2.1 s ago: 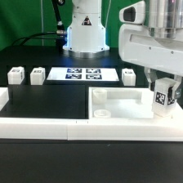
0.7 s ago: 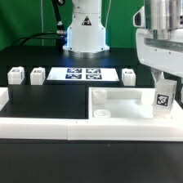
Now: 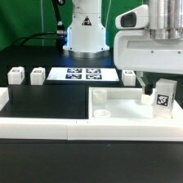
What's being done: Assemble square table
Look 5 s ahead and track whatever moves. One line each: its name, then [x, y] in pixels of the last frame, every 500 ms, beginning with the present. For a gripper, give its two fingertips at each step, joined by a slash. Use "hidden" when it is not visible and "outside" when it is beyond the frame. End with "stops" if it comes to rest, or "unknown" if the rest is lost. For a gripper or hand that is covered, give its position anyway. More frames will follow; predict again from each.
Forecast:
gripper: [151, 95]/outside [158, 95]/[172, 98] [160, 93]/[166, 98] [166, 95]/[164, 100] [162, 94]/[177, 106] [154, 93]/[181, 102] [148, 95]/outside [157, 96]/[174, 98] [160, 95]/[172, 99] [169, 96]/[172, 102] [169, 96]/[168, 101]

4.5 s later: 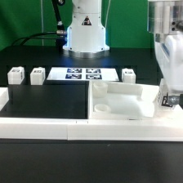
white table leg: [167, 101] [165, 101] [164, 101] stops
gripper: [169, 96]/[172, 102] [169, 96]/[168, 101] [168, 94]/[167, 103] [168, 92]/[167, 105] [168, 92]/[167, 106] [167, 89]/[170, 102] [163, 67]/[181, 75] [164, 63]/outside [158, 65]/outside [144, 71]/[173, 72] [134, 77]/[158, 76]

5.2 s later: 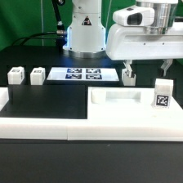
white table leg: [129, 77] [129, 77] [129, 77] [129, 77] [129, 77] [126, 76] [125, 67] [122, 55] [115, 43] [114, 42] [115, 45]
gripper: [133, 77]/[158, 76] [119, 71]/[142, 71] [116, 69]/[140, 71] [115, 72]/[139, 74] [114, 74]/[138, 76] [119, 75]/[131, 76] [119, 74]/[130, 75] [113, 42]/[125, 43] [108, 42]/[121, 43] [106, 33]/[120, 33] [106, 30]/[122, 30]

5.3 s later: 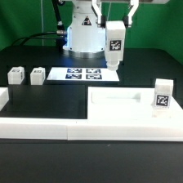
white table leg: [115, 45] [112, 48] [108, 73] [106, 82] [105, 89] [105, 93] [104, 95] stops
gripper: [105, 27]/[122, 27] [103, 29]/[120, 30] [99, 53]/[115, 54] [98, 62]/[114, 64] [97, 70]/[113, 72] [96, 76]/[111, 78] [95, 77]/[112, 79] [86, 76]/[121, 81] [86, 76]/[121, 81] [83, 76]/[118, 80] [86, 78]/[121, 80]

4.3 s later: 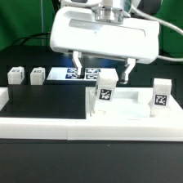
white table leg: [105, 95] [104, 95] [104, 95] [103, 95] [101, 96] [100, 96] [100, 96] [101, 96] stops
gripper: [84, 77]/[118, 81] [84, 79]/[119, 82] [83, 80]/[119, 82] [84, 80]/[115, 83] [93, 80]/[109, 83] [92, 81]/[106, 86] [92, 81]/[106, 86] [92, 81]/[106, 85] [97, 81]/[101, 86] [102, 81]/[102, 87] [98, 78]/[118, 86]

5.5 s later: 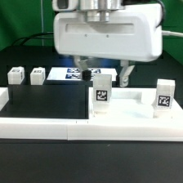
gripper: [88, 80]/[117, 85] [79, 83]/[114, 83] [80, 83]/[115, 83] [86, 85]/[117, 84] [93, 84]/[108, 85] [97, 84]/[106, 88] [103, 85]/[103, 90] [98, 82]/[110, 92] [91, 85]/[119, 92] [88, 89]/[122, 94] [99, 90]/[112, 93]

